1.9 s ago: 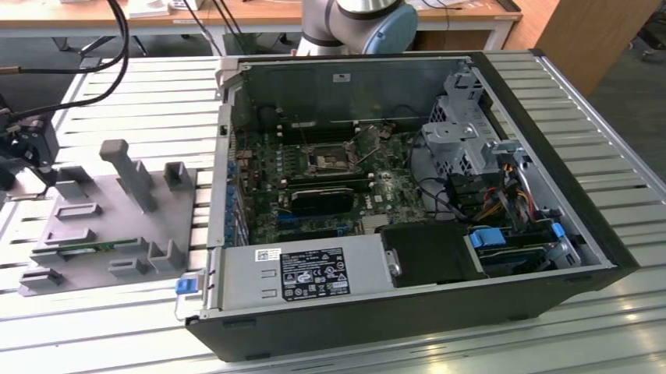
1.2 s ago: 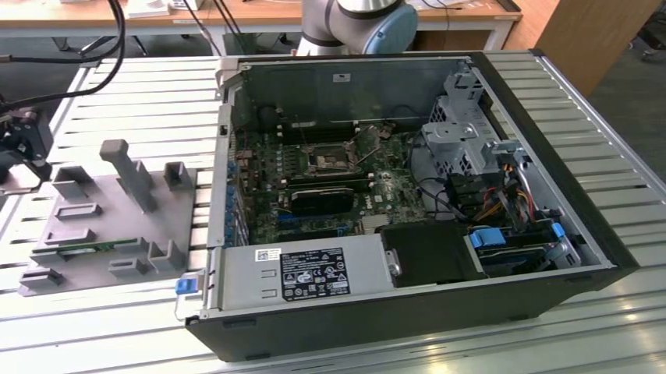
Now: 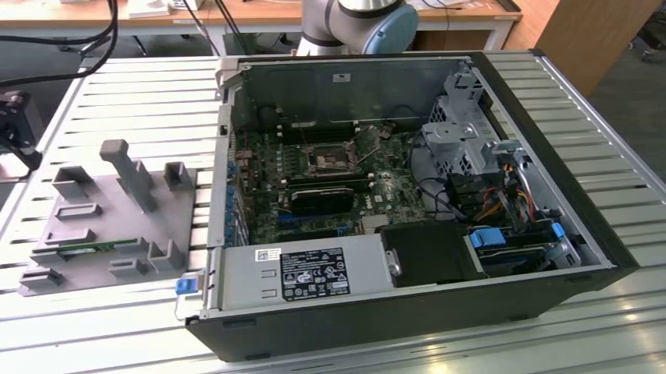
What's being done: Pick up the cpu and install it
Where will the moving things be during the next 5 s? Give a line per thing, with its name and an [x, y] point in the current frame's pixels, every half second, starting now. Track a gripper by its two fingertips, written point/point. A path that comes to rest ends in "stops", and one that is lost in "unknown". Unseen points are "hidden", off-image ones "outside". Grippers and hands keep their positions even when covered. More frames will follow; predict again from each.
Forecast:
square silver CPU: [9, 167] [6, 163] [3, 158] [2, 152] [0, 147] hidden hidden hidden hidden hidden hidden
gripper: [46, 182]/[8, 186] [42, 178]/[3, 182] [37, 173]/outside [31, 167]/outside [26, 161]/outside [19, 155]/outside [12, 147]/outside [5, 141]/outside [8, 139]/outside [17, 139]/outside [24, 138]/outside

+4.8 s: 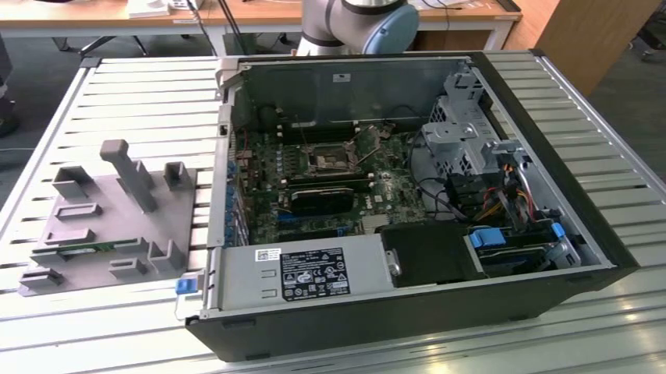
square silver CPU: hidden [1, 119] [3, 118] [5, 117] [10, 117] [15, 116] [21, 116] [25, 116] [30, 115] [34, 115] [38, 115]
gripper: [21, 139]/outside [28, 138]/outside [35, 137]/outside [42, 137]/outside [48, 137]/[5, 140] [54, 136]/[11, 139] [59, 136]/[16, 139] [63, 135]/[20, 139] [67, 135]/[24, 138] [70, 135]/[28, 138] [74, 135]/[32, 138]

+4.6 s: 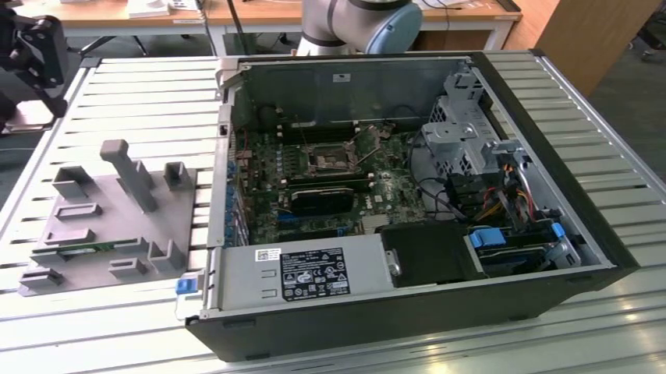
square silver CPU: [34, 115] [39, 115] [43, 115] [47, 115] [51, 114] [56, 114] [61, 114] [65, 114] [69, 114] stops
gripper: [71, 135]/[28, 138] [75, 135]/[33, 138] [80, 134]/[38, 137] [85, 134]/[42, 137] [87, 134]/[45, 137] [92, 133]/[50, 137] [97, 133]/[55, 136] [101, 133]/[59, 136] [105, 132]/[63, 136] stops

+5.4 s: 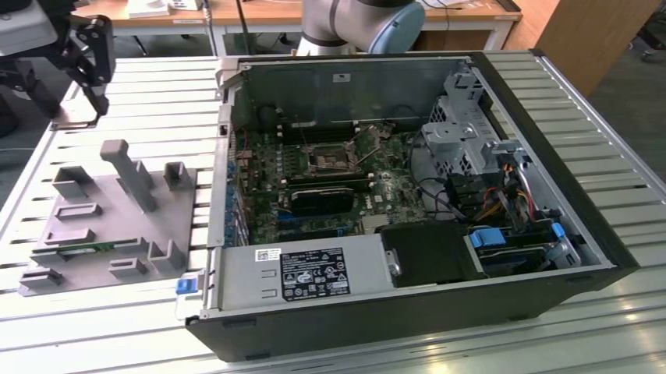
square silver CPU: [76, 113] [79, 113] [81, 113] [84, 113] [87, 113] [90, 113] [93, 113] [97, 113] [100, 112] stops
gripper: [111, 132]/[69, 135] [113, 132]/[72, 135] [115, 132]/[74, 135] [117, 132]/[76, 135] [121, 131]/[80, 134] [125, 131]/[84, 134] [127, 131]/[87, 134] [130, 131]/[90, 134] [133, 130]/[93, 134] [136, 130]/[95, 133] [139, 130]/[98, 133]

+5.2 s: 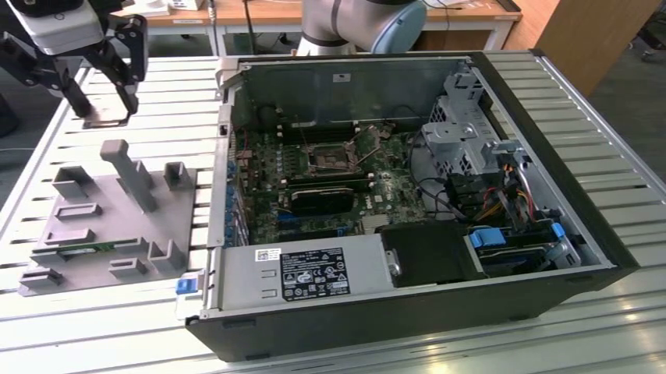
square silver CPU: [106, 112] [109, 112] [113, 112] [119, 111] [122, 111] [125, 111] [129, 111] [132, 111] [134, 111] stops
gripper: [140, 130]/[99, 133] [143, 130]/[102, 133] [146, 129]/[106, 133] [152, 129]/[111, 132] [155, 129]/[115, 132] [158, 129]/[118, 132] [162, 128]/[122, 131] [164, 128]/[124, 131] stops

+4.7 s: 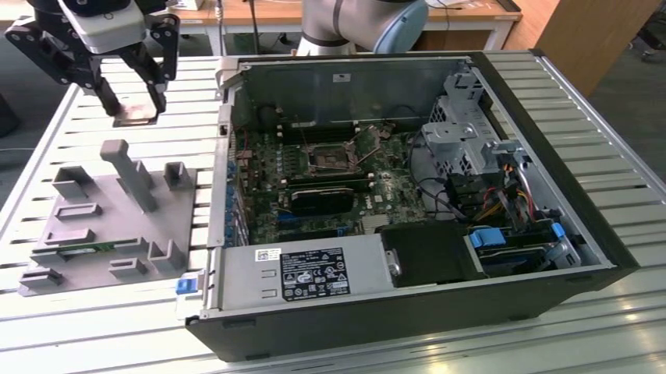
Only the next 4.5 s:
square silver CPU: [135, 111] [139, 111] [142, 110] [146, 110] [149, 110] [152, 110] [155, 110] [159, 110] [162, 109] [165, 109]
gripper: [166, 128]/[127, 131] [168, 128]/[129, 131] [173, 128]/[133, 131] [177, 127]/[137, 130] [180, 127]/[141, 130] [182, 127]/[143, 130] [185, 127]/[146, 130] [188, 127]/[149, 129] [191, 126]/[152, 129] [193, 126]/[154, 129]

